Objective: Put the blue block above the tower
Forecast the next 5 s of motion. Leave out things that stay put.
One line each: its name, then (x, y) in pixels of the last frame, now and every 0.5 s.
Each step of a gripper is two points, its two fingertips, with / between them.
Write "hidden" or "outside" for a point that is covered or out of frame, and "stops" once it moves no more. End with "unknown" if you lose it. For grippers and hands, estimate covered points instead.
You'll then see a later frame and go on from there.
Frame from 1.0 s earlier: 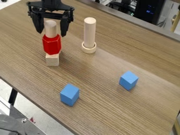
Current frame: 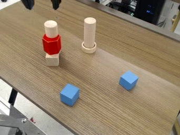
blue cube: (129, 81) (129, 81) (129, 81) (129, 81) (129, 81) (129, 81) (129, 81) (119, 66) (108, 51) (89, 20) (70, 6)
black robot gripper: (30, 9)/(55, 10) (50, 31)/(73, 37) (71, 61)/(89, 76) (87, 70)/(103, 87) (99, 75)/(115, 92) (110, 75)/(127, 92) (120, 72)/(137, 88) (111, 59)/(127, 72) (102, 45)/(118, 56) (82, 16)/(99, 23) (62, 4)/(80, 8)

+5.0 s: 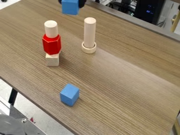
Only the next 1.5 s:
blue cube: (70, 6) (58, 7) (53, 10) (49, 12)
black robot gripper: (62, 4)/(80, 8) (49, 6)/(68, 9) (45, 9)/(63, 12) (40, 11)/(58, 14)

